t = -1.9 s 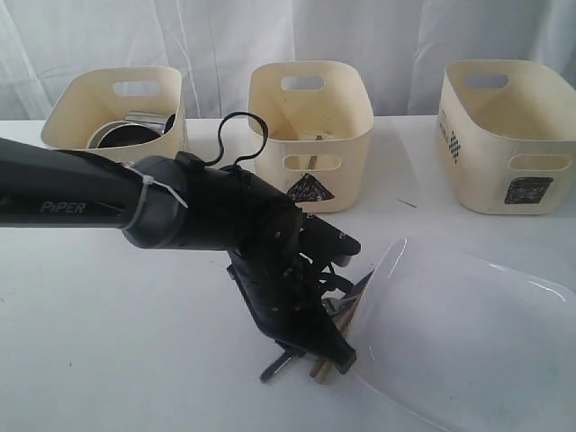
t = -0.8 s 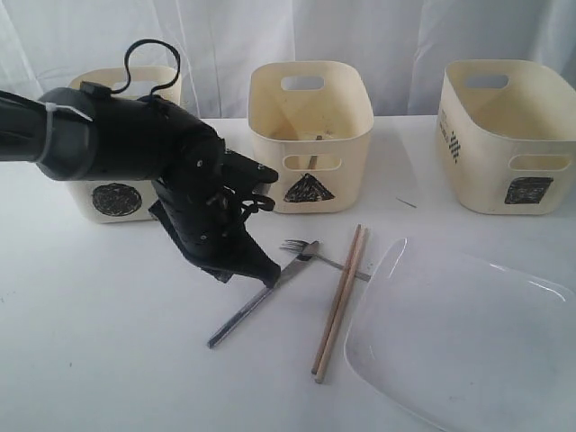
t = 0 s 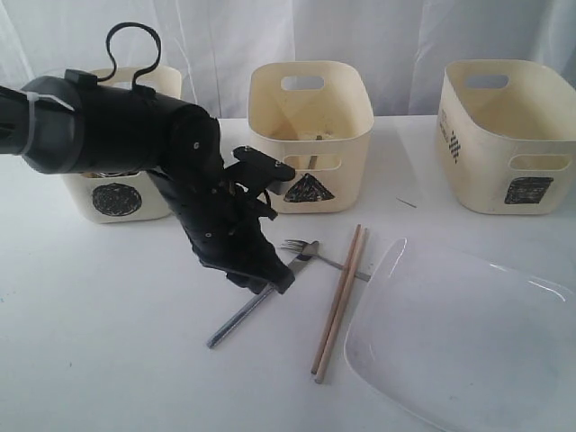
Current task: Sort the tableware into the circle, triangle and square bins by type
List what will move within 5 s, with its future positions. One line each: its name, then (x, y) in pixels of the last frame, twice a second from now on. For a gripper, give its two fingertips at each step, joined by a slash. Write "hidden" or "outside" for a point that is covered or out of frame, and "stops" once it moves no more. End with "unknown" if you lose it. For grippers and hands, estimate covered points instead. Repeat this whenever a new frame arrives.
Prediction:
metal table knife: (266, 292) (266, 292) (266, 292) (270, 292) (272, 296) (270, 299) stops
metal fork: (320, 257) (320, 257) (320, 257) (320, 257) (320, 265) (320, 277) stops
robot's left gripper: (239, 269)/(269, 286) (237, 295)/(268, 311) (235, 301)/(263, 321) (234, 307)/(261, 328) (211, 332)/(214, 334) (215, 304)/(222, 312) (235, 300)/(253, 327) (244, 295)/(257, 324) (239, 309)/(252, 342) (219, 303)/(239, 339) (223, 319)/(237, 342)

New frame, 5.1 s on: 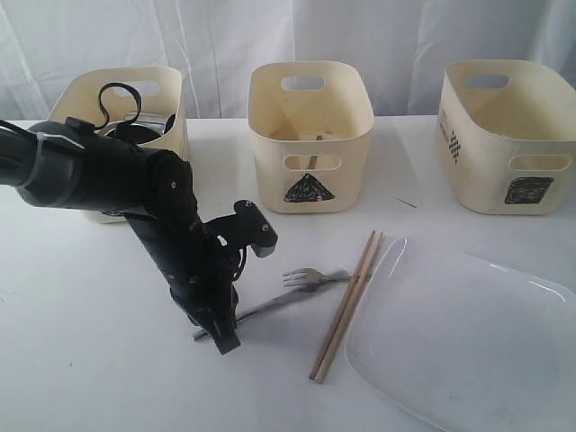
metal table knife: (273, 303) (248, 294) (247, 243) (223, 250) (218, 251) stops
metal fork: (322, 278) (342, 306) stops
wooden chopstick: (343, 305) (353, 311) stops
wooden chopstick: (350, 308) (359, 316) stops
robot's left gripper: (228, 324)/(235, 336) (198, 318)/(206, 329) (207, 253)/(216, 263) (232, 206)/(235, 207) (210, 226)/(212, 228) (180, 220)/(187, 233) (199, 238)/(207, 262) (185, 231)/(193, 258) (181, 238)/(194, 265) (173, 230)/(188, 268) (176, 240)/(190, 276)

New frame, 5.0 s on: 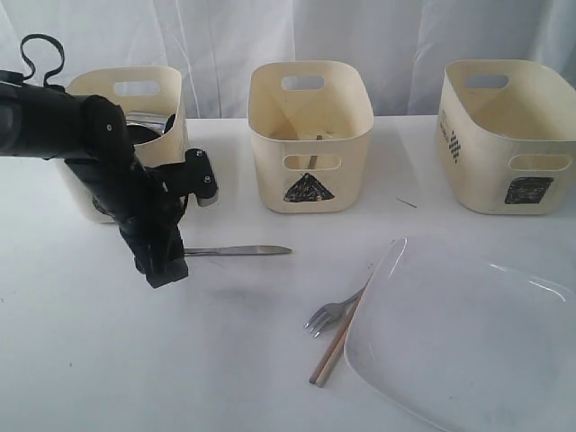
metal table knife: (218, 251) (218, 251) (218, 251) (218, 252) (218, 268) (223, 307) (225, 322) stops
robot's left gripper: (176, 240)/(190, 276) (187, 241)/(197, 275) (182, 239)/(192, 271) (183, 248)/(193, 277) (187, 289)/(189, 292) (180, 271)/(181, 272) (175, 234)/(179, 251) (178, 269)/(179, 295) (184, 243)/(183, 288) (190, 267)/(188, 309) (192, 291)/(189, 332)

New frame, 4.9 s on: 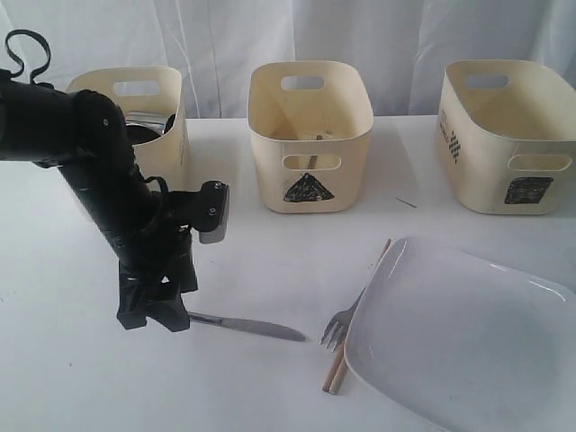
metal table knife: (225, 322) (225, 322) (225, 322) (225, 322) (226, 322) (225, 320) (210, 305) (203, 289) (220, 252) (281, 182) (308, 113)
robot's left gripper: (192, 288)/(188, 329) (195, 300)/(190, 340) (194, 305)/(189, 345) (186, 312)/(179, 346) (182, 312)/(176, 349) (176, 325)/(173, 339) (152, 301)/(154, 314) (165, 297)/(169, 310) (178, 268)/(184, 279) (237, 204)/(244, 215) (272, 114)/(282, 124)

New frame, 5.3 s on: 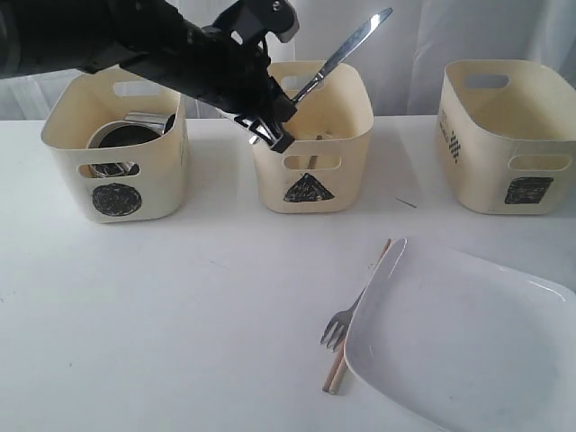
metal table knife: (324, 72) (333, 59) (340, 56) (346, 58) (347, 65) hidden hidden hidden hidden hidden hidden
robot's left gripper: (286, 104)/(296, 113) (299, 91)/(309, 100) (303, 89)/(314, 97) (316, 85)/(326, 93) (315, 92)/(326, 101) (310, 107)/(326, 119) (282, 210)/(297, 223) (313, 269)/(330, 286) (301, 293)/(324, 317) (295, 312)/(320, 335) (334, 345)/(360, 376)

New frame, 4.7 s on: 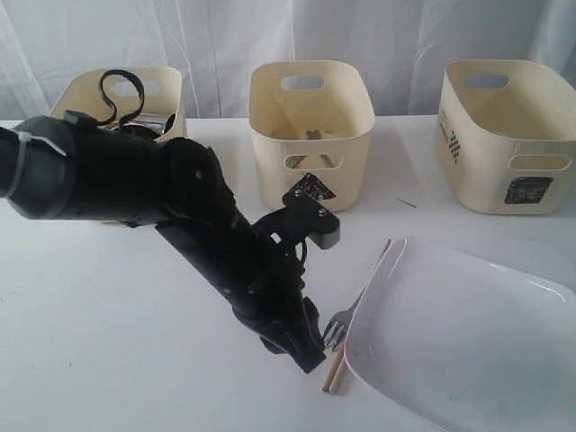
metal fork: (348, 314) (348, 314) (348, 314) (348, 314) (348, 314) (348, 314) (335, 285) (327, 268) stops
wooden chopstick: (356, 316) (356, 316) (356, 316) (356, 316) (356, 316) (356, 316) (353, 314) (343, 308) (313, 289) (295, 279) (287, 259)
wooden chopstick: (364, 319) (364, 319) (364, 319) (364, 319) (364, 319) (364, 319) (360, 317) (355, 315) (347, 306) stops
robot's left gripper: (302, 329)/(327, 355) (328, 366)/(354, 398) (326, 371)/(351, 401) (327, 357)/(353, 386) (324, 364)/(349, 393) (323, 367)/(349, 394) (315, 372)/(334, 391) (295, 354)/(304, 366) (237, 331)/(245, 340) (232, 307)/(241, 316) (242, 257)/(252, 265)

